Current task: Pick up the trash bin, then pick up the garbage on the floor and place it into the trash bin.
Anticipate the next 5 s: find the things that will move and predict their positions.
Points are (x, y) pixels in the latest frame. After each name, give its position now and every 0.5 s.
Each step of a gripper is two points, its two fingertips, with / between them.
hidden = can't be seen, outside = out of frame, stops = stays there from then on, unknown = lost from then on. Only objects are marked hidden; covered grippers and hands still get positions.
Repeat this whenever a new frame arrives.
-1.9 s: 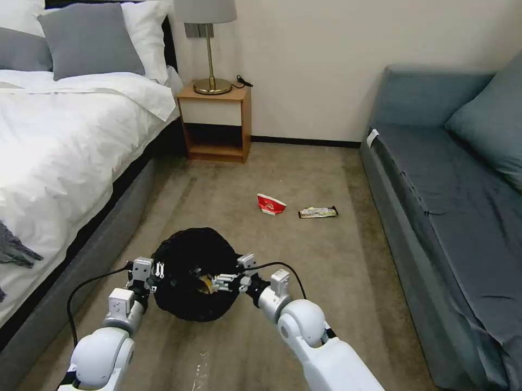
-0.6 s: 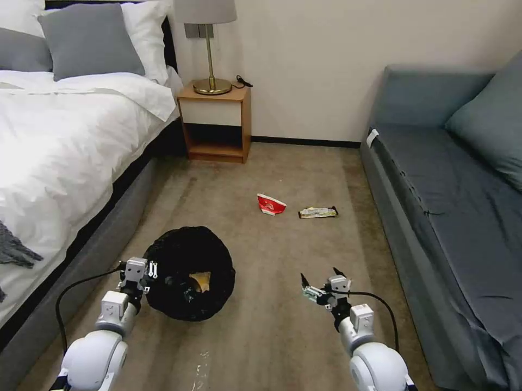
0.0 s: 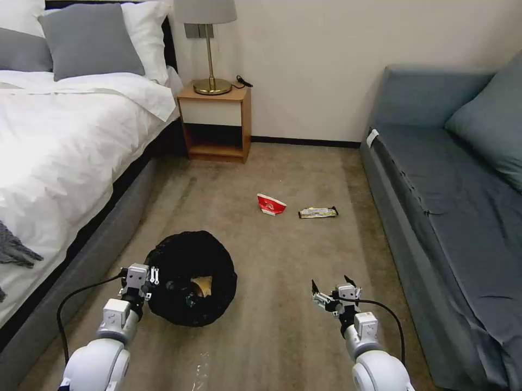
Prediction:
black-lined trash bin: (191, 279) (193, 279) (194, 278) (195, 276) (196, 274) (195, 274) (195, 274) (193, 276) (192, 272) (196, 271) (201, 270)
red and white snack packet: (271, 204) (271, 204) (271, 204) (271, 208) (271, 211) (271, 219) (272, 229) (272, 244) (276, 266) (277, 284) (278, 302)
silver and gold foil wrapper: (318, 213) (318, 213) (318, 213) (318, 216) (319, 219) (321, 228) (323, 237) (329, 254) (336, 276) (340, 295) (346, 313)
robot's left gripper: (155, 255)/(156, 255) (156, 257)/(158, 257) (158, 255)/(160, 255) (158, 254)/(159, 254) (160, 252)/(161, 252) (160, 251)/(162, 251) (160, 252)/(162, 252) (159, 254)/(160, 254) (158, 249)/(159, 249) (163, 249)/(164, 250) (169, 249)/(170, 249)

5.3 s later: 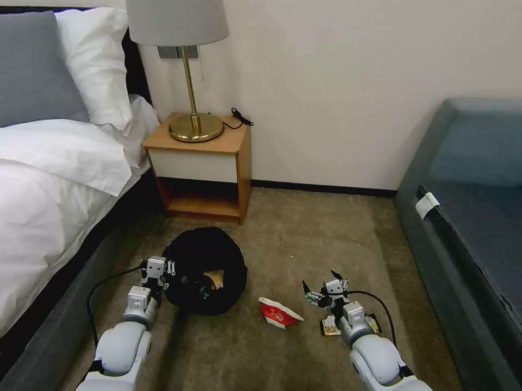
red and white snack packet: (279, 313) (280, 322) (281, 330) (281, 330) (281, 330) (280, 330) (280, 330) (279, 330) (279, 328) (280, 318) (274, 283)
silver and gold foil wrapper: (350, 325) (353, 334) (355, 341) stops
robot's right gripper: (333, 273)/(304, 283) (332, 257)/(306, 272) (301, 253)/(280, 271) (274, 265)/(259, 288) (271, 290)/(257, 316) (277, 308)/(264, 335) (281, 315)/(271, 340) (279, 325)/(275, 336) (279, 327)/(279, 327) (282, 322)/(282, 322) (276, 282)/(276, 282)

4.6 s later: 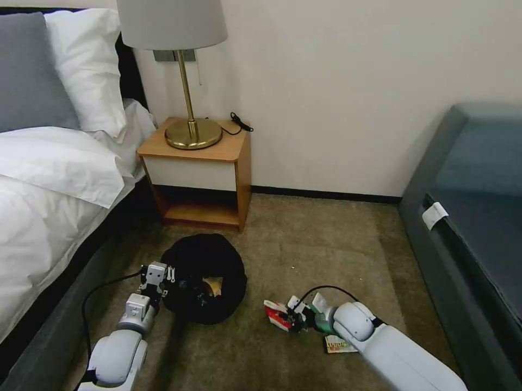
black-lined trash bin: (204, 279) (205, 281) (209, 283) (212, 280) (214, 278) (214, 278) (215, 278) (217, 282) (212, 290) (199, 288) (193, 284)
red and white snack packet: (281, 316) (272, 275) (229, 240) (214, 260) (209, 277) (207, 291) (207, 292) (209, 294) (208, 304) (194, 302) (188, 297)
robot's left gripper: (171, 255)/(173, 255) (174, 257)/(175, 257) (178, 258)/(179, 259) (179, 257)/(181, 257) (181, 255)/(182, 255) (181, 255)/(182, 255) (181, 253)/(183, 254) (183, 255)/(184, 256) (176, 268)/(178, 269) (160, 265)/(161, 265) (157, 256)/(159, 257)
robot's right gripper: (282, 317)/(282, 317) (271, 273)/(271, 273) (234, 244)/(234, 244) (208, 257)/(208, 257) (209, 281)/(209, 281) (216, 272)/(206, 285) (241, 259)/(218, 281) (296, 238)/(272, 258) (347, 230)/(324, 247) (376, 258)/(354, 275) (392, 302)/(371, 321)

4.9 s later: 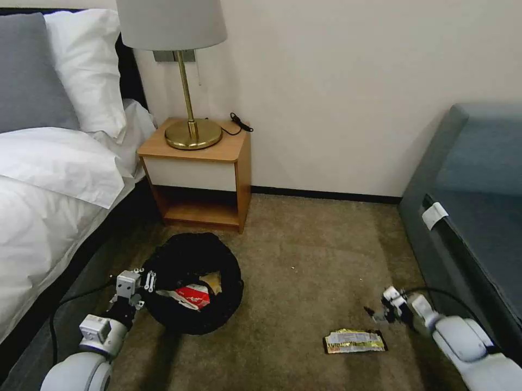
black-lined trash bin: (193, 283) (196, 286) (199, 288) (201, 289) (202, 287) (204, 286) (206, 286) (207, 286) (208, 284) (210, 284) (211, 287)
red and white snack packet: (188, 296) (191, 299) (195, 301) (196, 302) (197, 300) (199, 299) (201, 299) (202, 298) (203, 297) (205, 297) (206, 300)
silver and gold foil wrapper: (355, 341) (355, 341) (355, 341) (355, 341) (356, 340) (359, 336) (360, 330) (360, 325) (359, 321) (357, 317) (357, 317)
robot's left gripper: (157, 257)/(158, 257) (160, 254)/(161, 255) (164, 258)/(166, 258) (166, 260)/(168, 260) (167, 258)/(168, 259) (169, 257)/(170, 258) (171, 256)/(172, 257) (173, 256)/(174, 257) stops
robot's right gripper: (390, 295)/(368, 313) (406, 321)/(384, 341) (402, 328)/(380, 347) (395, 327)/(374, 345) (391, 326)/(371, 344) (388, 325)/(370, 341) (381, 328)/(374, 335) (379, 333)/(378, 333) (376, 312)/(376, 312) (348, 266)/(348, 267) (308, 266)/(308, 266)

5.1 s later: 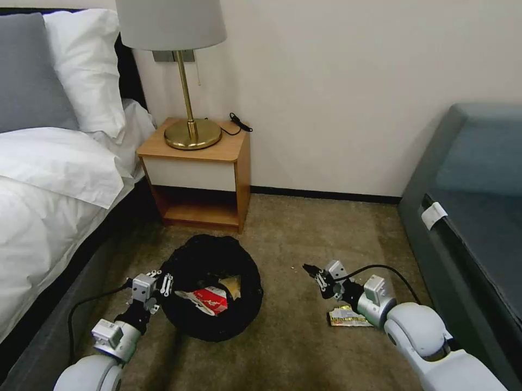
black-lined trash bin: (211, 288) (206, 288) (201, 288) (195, 293) (193, 293) (193, 296) (193, 295) (195, 293) (195, 290) stops
red and white snack packet: (206, 301) (201, 301) (196, 301) (189, 306) (188, 306) (188, 309) (188, 308) (190, 306) (190, 303) stops
silver and gold foil wrapper: (357, 317) (357, 317) (357, 317) (357, 317) (357, 317) (357, 317) (357, 316) (356, 309) (354, 307) (353, 301) (354, 293)
robot's left gripper: (175, 259)/(176, 259) (170, 257)/(172, 258) (166, 259)/(167, 259) (159, 263)/(160, 263) (158, 263)/(159, 263) (158, 265)/(159, 265) (156, 264)/(158, 265) (160, 263)/(161, 263) (159, 259)/(160, 260) stops
robot's right gripper: (306, 268)/(306, 268) (346, 282)/(346, 282) (379, 308)/(379, 308) (380, 314)/(379, 315) (388, 312)/(374, 319) (391, 313)/(367, 326) (390, 311)/(367, 323) (381, 313)/(369, 320) (371, 315)/(371, 315) (372, 313)/(372, 313) (376, 308)/(376, 308)

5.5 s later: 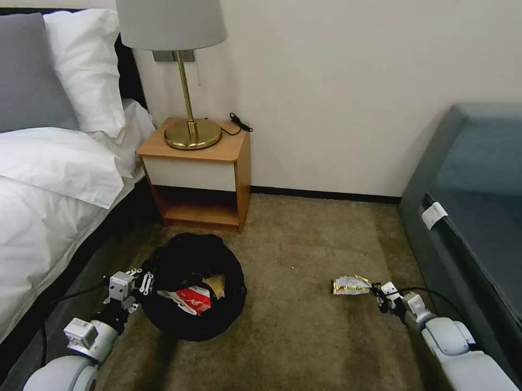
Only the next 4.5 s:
black-lined trash bin: (193, 287) (195, 288) (197, 284) (201, 284) (208, 283) (215, 279) (218, 278) (217, 276) (213, 275) (209, 274)
red and white snack packet: (189, 300) (191, 301) (193, 297) (198, 297) (204, 296) (211, 293) (215, 291) (214, 291) (208, 290) (206, 289)
silver and gold foil wrapper: (354, 286) (320, 268) (284, 263) (263, 255) (249, 255) (229, 261) (218, 265) (216, 276) (215, 280) (211, 277)
robot's left gripper: (157, 257)/(158, 258) (158, 258)/(159, 258) (161, 255)/(162, 255) (166, 256)/(167, 257) (173, 255)/(174, 255) (181, 252)/(182, 253) (184, 252)/(185, 253) (183, 249)/(184, 250) (178, 249)/(179, 250) (174, 249)/(175, 249)
robot's right gripper: (372, 289)/(372, 289) (346, 269)/(346, 269) (302, 261)/(301, 261) (285, 252)/(285, 252) (272, 250)/(272, 250) (253, 257)/(253, 257) (241, 256)/(241, 257) (240, 255)/(236, 261) (255, 240)/(240, 260) (279, 230)/(257, 250)

